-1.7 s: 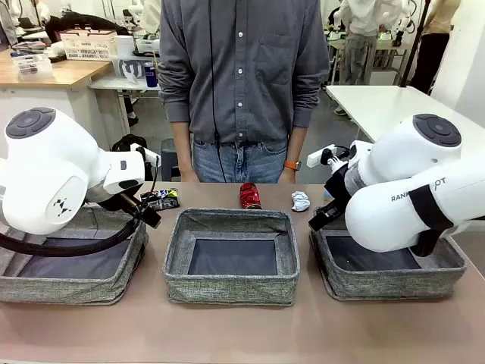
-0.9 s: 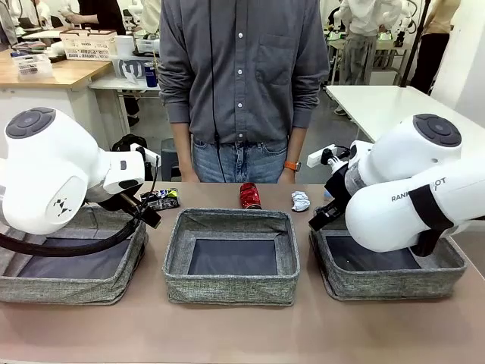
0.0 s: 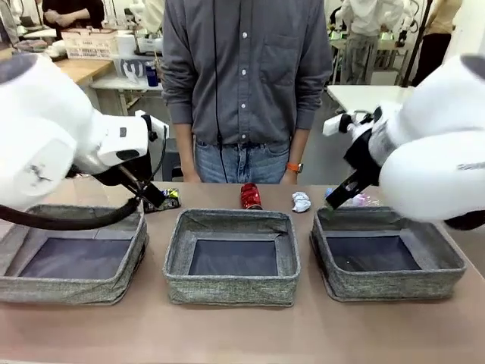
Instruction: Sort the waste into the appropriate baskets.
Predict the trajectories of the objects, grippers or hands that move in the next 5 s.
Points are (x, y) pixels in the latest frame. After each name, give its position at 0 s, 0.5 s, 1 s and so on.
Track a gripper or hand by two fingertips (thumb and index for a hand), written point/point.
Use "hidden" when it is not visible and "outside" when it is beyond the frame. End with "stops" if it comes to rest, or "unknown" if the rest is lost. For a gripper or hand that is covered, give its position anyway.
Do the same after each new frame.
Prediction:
hand on the left: (202, 193)/(193, 206) (201, 193)/(192, 205) (200, 193)/(191, 205) (200, 193)/(191, 205) (200, 193)/(191, 205) (201, 189)/(192, 200) (183, 167)/(169, 173) (147, 149)/(123, 151) (133, 165)/(104, 171) stops
robot's left gripper: (161, 207)/(133, 187) (137, 185)/(104, 154) (139, 197)/(115, 178) (74, 147)/(95, 162) (71, 108)/(98, 137) (55, 105)/(87, 134) (56, 105)/(88, 135) (55, 105)/(87, 135) (55, 105)/(87, 135) (62, 112)/(83, 130) (30, 130)/(35, 108)
robot's right gripper: (355, 185)/(328, 203) (400, 154)/(367, 176) (393, 186)/(363, 191) (379, 163)/(376, 123) (371, 151)/(375, 107) (379, 144)/(387, 96) stops

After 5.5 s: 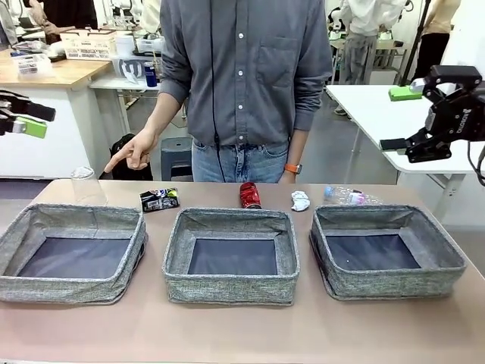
clear plastic cup: (89, 189) (89, 189) (89, 189) (89, 189) (92, 188) (99, 187) (100, 187) stops
hand on the left: (134, 165)/(105, 171) (135, 165)/(105, 171) (134, 167)/(105, 174) (136, 167)/(107, 174) (138, 168)/(109, 176) (140, 168)/(113, 176) stops
robot's left gripper: (42, 132)/(53, 115) (9, 155)/(23, 135) (36, 169)/(44, 156) (41, 178)/(51, 162) (58, 197)/(71, 181) (69, 200)/(80, 184) (79, 192)/(84, 176) (91, 193)/(96, 177) (97, 193)/(102, 178) (98, 193)/(102, 180) (103, 190)/(105, 185)

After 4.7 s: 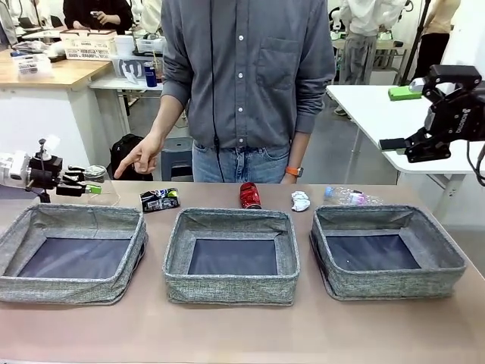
clear plastic cup: (102, 187) (105, 187) (102, 185) (81, 166) (49, 142) (39, 152) (61, 151) (67, 149) (74, 148) (107, 134) (131, 124)
hand on the left: (142, 169)/(115, 177) (144, 169)/(117, 177) (147, 168)/(120, 176) (159, 170)/(141, 177) (175, 179)/(167, 187) (173, 190)/(165, 202) (171, 190)/(164, 202) (180, 190)/(173, 203) (189, 191)/(181, 204) (194, 192)/(186, 204) (195, 192)/(187, 205)
hand on the right: (279, 200)/(286, 213) (279, 200)/(286, 213) (278, 200)/(285, 213) (276, 200)/(283, 213) (268, 197)/(275, 211) (258, 193)/(264, 206) (257, 191)/(264, 205) (264, 195)/(271, 208) (272, 198)/(279, 211) (277, 200)/(284, 213) (279, 200)/(285, 213)
robot's left gripper: (100, 192)/(104, 182) (103, 192)/(105, 184) (104, 189)/(105, 185) (89, 169)/(90, 166) (47, 142)/(50, 139) (43, 153)/(45, 152) (66, 153)/(67, 154) (70, 151)/(70, 152) (74, 149)/(75, 151) (105, 135)/(103, 138) (137, 121)/(133, 125)

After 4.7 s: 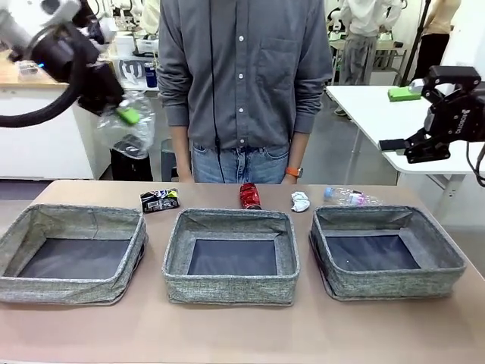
clear plastic cup: (127, 125) (134, 124) (140, 122) (141, 121) (181, 108) (240, 96) (252, 80) (243, 61) stops
hand on the left: (195, 193)/(187, 205) (195, 192)/(187, 204) (195, 192)/(188, 204) (195, 192)/(188, 204) (195, 192)/(187, 204) (196, 192)/(189, 205) (196, 192)/(189, 204) (196, 192)/(189, 204) (196, 192)/(189, 204) (198, 190)/(190, 202) (205, 180)/(196, 190)
robot's left gripper: (132, 122)/(129, 126) (137, 121)/(133, 125) (143, 119)/(138, 124) (143, 119)/(139, 123) (200, 93)/(191, 100) (270, 86)/(256, 90) (278, 73)/(264, 75) (268, 53)/(255, 56) stops

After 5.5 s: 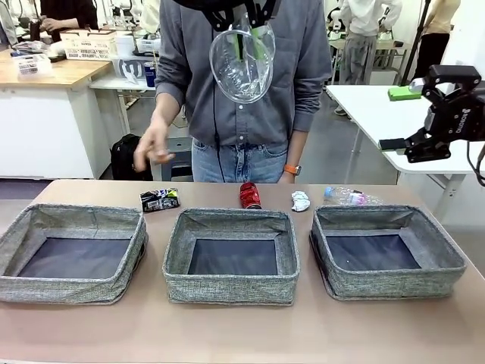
clear plastic cup: (242, 60) (238, 63) (228, 70) (108, 114) (78, 228) (82, 236) (86, 243) (90, 250) stops
hand on the left: (161, 157)/(138, 170) (134, 174)/(104, 189) (134, 174)/(105, 189) (136, 173)/(106, 187) (136, 172)/(108, 187) (138, 171)/(109, 187) (138, 172)/(110, 188) (140, 171)/(114, 186) (155, 170)/(137, 179) (183, 188)/(175, 201) (177, 189)/(169, 202)
hand on the right: (276, 198)/(283, 211) (277, 198)/(283, 211) (277, 198)/(283, 211) (277, 197)/(283, 210) (277, 196)/(283, 209) (276, 196)/(283, 209) (276, 197)/(282, 210) (275, 197)/(282, 210) (273, 197)/(279, 210) (264, 195)/(271, 207) (261, 193)/(268, 206)
robot's left gripper: (269, 54)/(255, 57) (269, 54)/(255, 57) (250, 64)/(237, 66) (124, 111)/(113, 111) (85, 220)/(75, 223) (84, 235)/(74, 239) (95, 222)/(56, 239) (95, 218)/(56, 232) (139, 186)/(101, 205) (142, 83)/(141, 130) (105, 91)/(125, 139)

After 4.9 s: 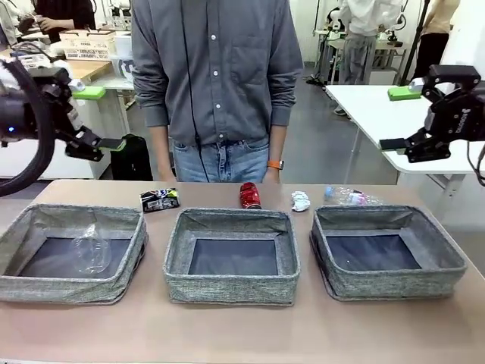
hand on the left: (177, 189)/(169, 202) (177, 189)/(170, 202) (190, 190)/(183, 203) (193, 192)/(186, 204) stops
hand on the right: (261, 193)/(268, 206) (263, 193)/(270, 206) (269, 192)/(276, 205) (275, 165)/(291, 186) (276, 159)/(295, 181) (276, 159)/(294, 181) (277, 159)/(296, 181) (276, 158)/(295, 179) stops
robot's left gripper: (102, 96)/(123, 145) (111, 80)/(129, 129) stops
robot's right gripper: (378, 144)/(386, 97) (378, 144)/(386, 97) (378, 144)/(386, 97) (378, 144)/(386, 97) (378, 144)/(386, 97) (350, 164)/(335, 132) (348, 171)/(316, 160) (341, 163)/(310, 155) (331, 167)/(303, 171) (329, 171)/(302, 175) (325, 185)/(299, 189)

